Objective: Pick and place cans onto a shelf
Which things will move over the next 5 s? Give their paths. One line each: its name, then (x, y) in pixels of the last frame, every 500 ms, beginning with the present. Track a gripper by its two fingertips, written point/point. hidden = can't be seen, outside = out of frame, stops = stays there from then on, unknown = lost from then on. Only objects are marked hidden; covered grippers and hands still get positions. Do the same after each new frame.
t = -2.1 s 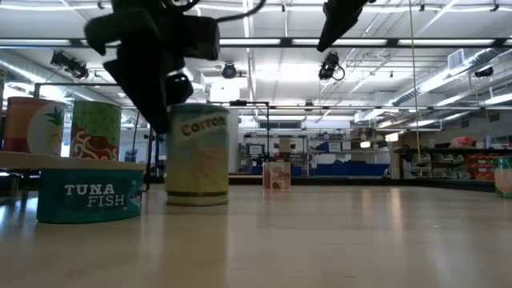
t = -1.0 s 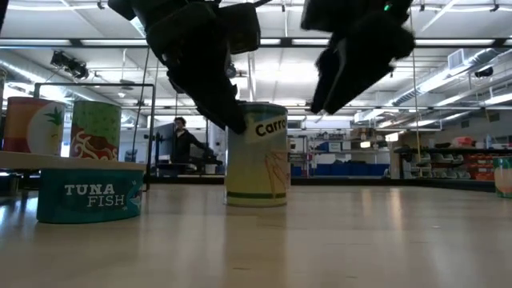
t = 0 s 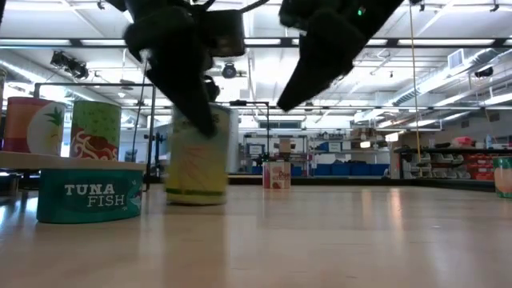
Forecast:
yellow carrots can: (198, 154) (106, 45) (44, 86) (36, 104) (38, 105) (41, 106) (41, 106) (37, 106) (33, 106) stops
robot's left gripper: (219, 140)/(211, 132) (137, 48)/(110, 12) (87, 86)/(51, 68) (78, 102)/(41, 85) (74, 103)/(36, 85) (83, 105)/(51, 90) (83, 101)/(46, 78) (121, 30)/outside (214, 34)/outside (240, 86)/(258, 74) (272, 127)/(289, 122)
robot's right gripper: (280, 107)/(284, 110) (265, 57)/(275, 79) (280, 16)/(279, 57) (284, 24)/(284, 62) (290, 33)/(289, 68) (300, 41)/(295, 74) (303, 39)/(296, 74) (293, 46)/(292, 80) (312, 23)/(315, 45) (325, 30)/(332, 45) (328, 46)/(338, 55)

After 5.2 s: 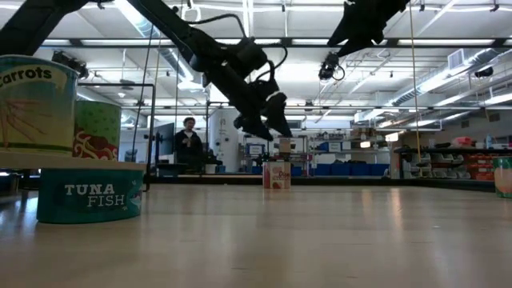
red and white can: (277, 175) (277, 175) (275, 173) (264, 162) (252, 150) (247, 80) hidden hidden hidden hidden hidden
robot's left gripper: (272, 139)/(290, 136) (268, 145)/(288, 138) (253, 170)/(277, 165) (253, 172)/(262, 171) (239, 163)/(240, 163) (248, 78)/(248, 78) outside outside outside outside outside
robot's right gripper: (328, 46)/(338, 56) (328, 61)/(340, 69) (312, 76)/(328, 87) (318, 27)/(329, 43) (344, 2)/(349, 22) (327, 15)/(331, 30) outside outside outside outside outside

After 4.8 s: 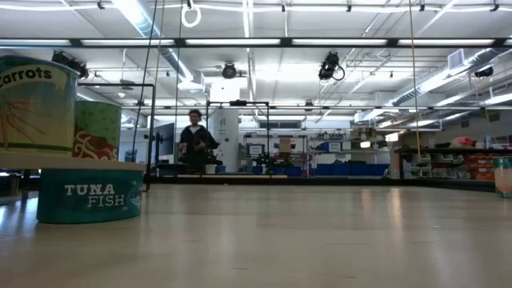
green peach can: (508, 177) (508, 177) (508, 177) (508, 177) (508, 177) (508, 177) (508, 177) (508, 177) (468, 172) (368, 158) (267, 145)
robot's right gripper: outside outside outside outside outside/(405, 4) outside outside (510, 165)/outside outside (419, 139)/(418, 139) (283, 128)/(282, 128)

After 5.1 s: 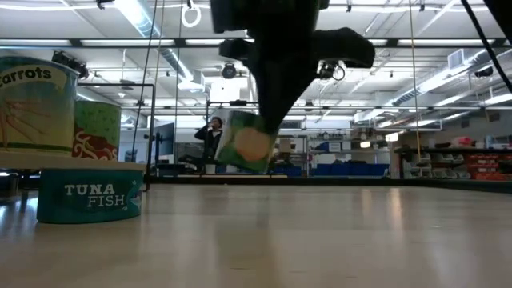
green peach can: (247, 142) (246, 174) (250, 176) (250, 176) (250, 176) (250, 176) (250, 176) (251, 176) (255, 176) (261, 177) (232, 151)
robot's left gripper: outside outside outside outside outside (246, 17)/outside (244, 111)/(244, 96) (242, 151)/(232, 141) (255, 177)/(252, 175) (275, 172)/(280, 171) (215, 41)/outside
robot's right gripper: (272, 130)/(271, 129) (274, 152)/(265, 150) (270, 86)/(264, 89) (294, 61)/(295, 66) (314, 49)/(321, 58) (341, 54)/(348, 65) (364, 57)/(367, 72) (370, 63)/(373, 79) (370, 61)/(373, 79) (372, 61)/(373, 79) (366, 62)/(368, 78)

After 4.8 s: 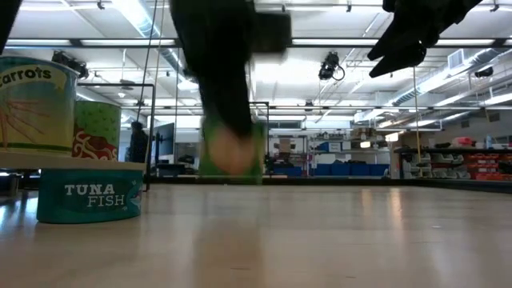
robot's left gripper: (246, 143)/(247, 131) outside outside outside outside outside outside outside outside (126, 53)/(120, 11) (117, 160)/(134, 153)
robot's right gripper: (368, 59)/(370, 76) (359, 65)/(363, 84) (359, 63)/(363, 87) (362, 61)/(365, 88) (371, 53)/(369, 87) (371, 49)/(370, 86) (372, 48)/(370, 86) (378, 43)/(374, 84) (391, 11)/(376, 57) (399, 13)/(386, 58) (413, 16)/(397, 62)

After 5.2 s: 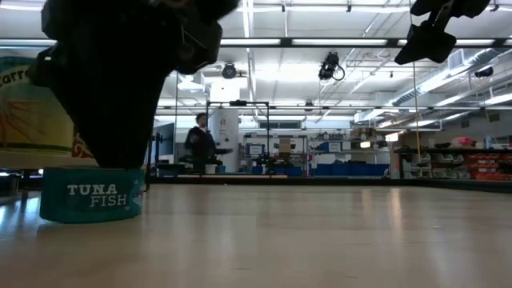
teal tuna fish can: (92, 194) (96, 196) (103, 189) (76, 118) (22, 5) hidden hidden hidden hidden hidden hidden
robot's left gripper: (117, 171)/(137, 167) (117, 177)/(137, 177) (131, 192)/(135, 192) (146, 95)/(147, 94) outside outside outside outside outside outside outside
robot's right gripper: (413, 16)/(398, 62) (412, 16)/(398, 63) (405, 22)/(393, 65) (402, 26)/(390, 67) (402, 25)/(391, 68) (409, 22)/(399, 68) (411, 20)/(402, 68) (413, 22)/(402, 69) (405, 27)/(398, 72) stops

